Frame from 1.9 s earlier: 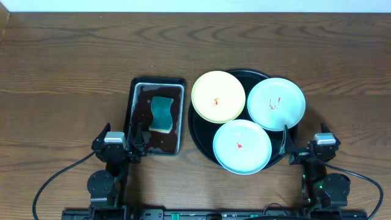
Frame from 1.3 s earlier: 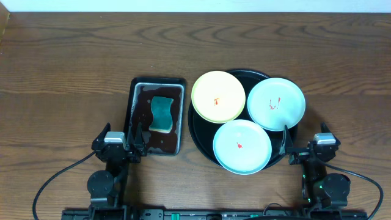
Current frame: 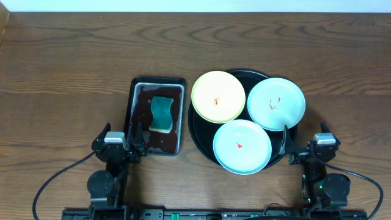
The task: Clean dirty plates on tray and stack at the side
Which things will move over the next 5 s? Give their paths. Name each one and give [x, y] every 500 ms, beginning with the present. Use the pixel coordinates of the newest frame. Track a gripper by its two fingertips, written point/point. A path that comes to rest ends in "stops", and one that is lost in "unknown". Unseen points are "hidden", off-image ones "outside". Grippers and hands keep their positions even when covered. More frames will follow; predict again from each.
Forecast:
robot's left gripper: [111, 124]/[140, 126] [117, 133]/[143, 131] [120, 131]/[146, 128] [123, 124]/[149, 120] [143, 106]/[166, 106] [153, 113]/[168, 114] [155, 113]/[167, 114] [156, 115]/[167, 114] [161, 114]/[163, 114] [161, 110]/[163, 110] [163, 117]/[165, 117]
robot's right gripper: [286, 127]/[320, 124] [284, 128]/[316, 126] [277, 131]/[307, 128] [268, 127]/[296, 126] stops

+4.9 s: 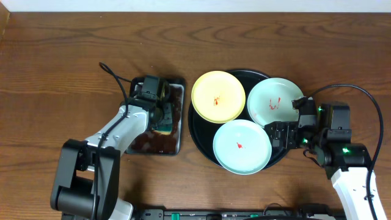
green and yellow sponge: [162, 116] [166, 115] [170, 115] [174, 117] [174, 113] [168, 104] [166, 101] [166, 98] [167, 96] stops
robot's left gripper: [163, 117]/[164, 117] [165, 115]/[166, 115] [171, 114]/[172, 114] [176, 116]/[178, 116] [177, 115]/[179, 115] [165, 103]/[166, 103] [161, 99]/[162, 99] [162, 98]/[163, 98] [164, 94]/[164, 94] stops

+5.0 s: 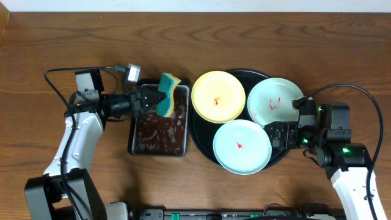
green and yellow sponge: [167, 95] [167, 95] [166, 111] [165, 119] [164, 119] [182, 118] [220, 123] [241, 138] [234, 134] [245, 137] [229, 131]
robot's left gripper: [164, 94]/[165, 94] [164, 95]/[165, 95] [161, 113]/[163, 113] [162, 125]/[163, 125] [164, 116]/[166, 116] [176, 116]/[177, 116] [232, 119]/[234, 119] [242, 139]/[243, 140] [228, 137]/[229, 137] [247, 134]/[249, 135] [232, 138]/[233, 138]
robot's right gripper: [266, 127]/[293, 126] [266, 129]/[293, 128] [270, 133]/[285, 133] [267, 139]/[279, 140] [265, 144]/[273, 145] [267, 144]/[267, 144] stops

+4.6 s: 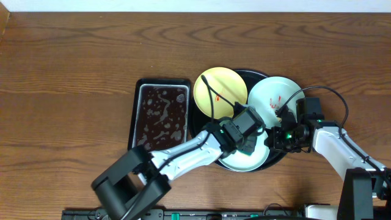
green and yellow sponge: [249, 137] [224, 129] [199, 121] [174, 112] [167, 116] stops
light blue plate: [241, 144] [241, 143] [241, 141] [241, 139] [255, 125] [250, 114] [246, 105] [247, 103] [248, 105] [256, 106] [260, 103]
robot's left gripper: [248, 138]/[250, 139] [228, 134]/[229, 134] [199, 116]/[201, 116] [171, 110]/[172, 110] [167, 115]/[169, 115] [168, 114]/[169, 114] [168, 114]/[169, 114] [168, 114]/[169, 114] [163, 119]/[174, 118] [166, 117]/[172, 116] [160, 116]/[176, 115]
robot's right gripper: [266, 143]/[266, 143] [265, 143]/[265, 143] [265, 143]/[265, 143] [268, 137]/[268, 137] [284, 123]/[284, 123] [278, 109]/[278, 109] [270, 100]/[270, 100] [268, 100]/[268, 100] [273, 102]/[273, 102] [281, 103]/[281, 103] [292, 100]/[292, 100]

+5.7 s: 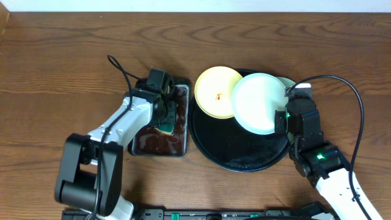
light blue plate: [261, 104] [279, 94] [313, 88] [293, 90] [267, 98] [264, 96] [265, 97] [300, 92] [337, 97] [338, 109] [335, 107]
robot's right gripper: [290, 103]/[290, 103] [309, 98]/[309, 98] [347, 106]/[347, 106] [316, 96]/[316, 96] [297, 94]/[297, 94] [284, 90]/[284, 90] [286, 90]/[286, 90] [326, 96]/[326, 96] [360, 123]/[360, 123] [349, 126]/[352, 137] [315, 100]/[324, 107]

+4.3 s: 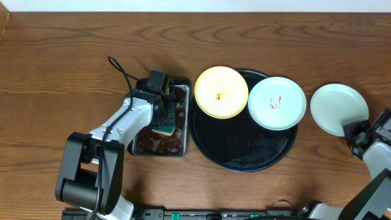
green and yellow sponge: [165, 118] [165, 118] [165, 118] [165, 118] [165, 118] [165, 118] [166, 118] [166, 116] [162, 104] [155, 93] [156, 92]
light blue plate: [339, 109] [336, 108] [334, 106] stops
light blue plate: [277, 103] [277, 103] [277, 103] [276, 103] [273, 105] [272, 110] [262, 121] [254, 130] stops
robot's left gripper: [159, 119]/[173, 119] [159, 119]/[173, 119] [159, 119]/[173, 119] [159, 119]/[174, 119] [159, 119]/[174, 119] [159, 119]/[174, 119] [160, 120]/[172, 119] [165, 121]/[167, 121] [161, 103]/[163, 103] [154, 94]/[155, 94] [157, 93]/[158, 93]
robot's right gripper: [352, 133]/[352, 133] [338, 107]/[343, 117] [298, 99]/[311, 104] [293, 104]/[303, 107] [298, 108]/[298, 108] [298, 113]/[298, 113] [281, 130]/[281, 130] stops

